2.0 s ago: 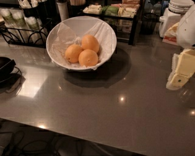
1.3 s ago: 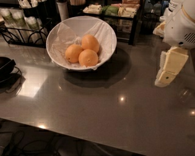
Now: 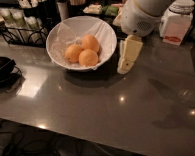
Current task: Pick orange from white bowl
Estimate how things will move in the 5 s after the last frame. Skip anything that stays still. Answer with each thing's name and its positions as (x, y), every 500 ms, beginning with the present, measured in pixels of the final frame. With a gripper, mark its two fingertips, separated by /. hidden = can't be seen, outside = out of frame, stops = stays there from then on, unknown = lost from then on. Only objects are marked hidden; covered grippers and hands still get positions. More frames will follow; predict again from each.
robot gripper with cream fingers: (121, 72)/(114, 23) (112, 69)/(105, 22) (104, 67)/(96, 20) (96, 65)/(88, 20) (90, 63)/(83, 24) (88, 64)/(82, 25) (86, 65)/(81, 25) (76, 63)/(74, 26) (76, 62)/(74, 26) (74, 60)/(73, 27) (73, 58)/(72, 27)

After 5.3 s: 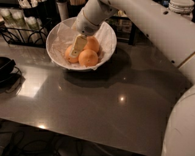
orange: (74, 54) (74, 54) (74, 54) (74, 54) (74, 54) (74, 54) (74, 54) (74, 54) (74, 54) (72, 53) (72, 48)
robot gripper with cream fingers: (73, 57)/(72, 28) (72, 57)/(71, 31) (72, 59)/(72, 34) (72, 62)/(72, 37) (71, 64)/(73, 43) (71, 64)/(73, 44) (70, 63)/(72, 44) (70, 63)/(72, 44) (70, 63)/(72, 44) (69, 63)/(71, 44) (68, 58)/(70, 39)

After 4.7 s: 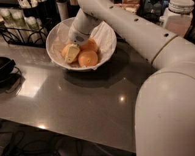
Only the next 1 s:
orange: (71, 53) (74, 46) (80, 40)
orange: (89, 46) (88, 47) (83, 50)
robot gripper with cream fingers: (68, 62)/(70, 44) (70, 56)/(71, 37) (76, 51)/(74, 32)

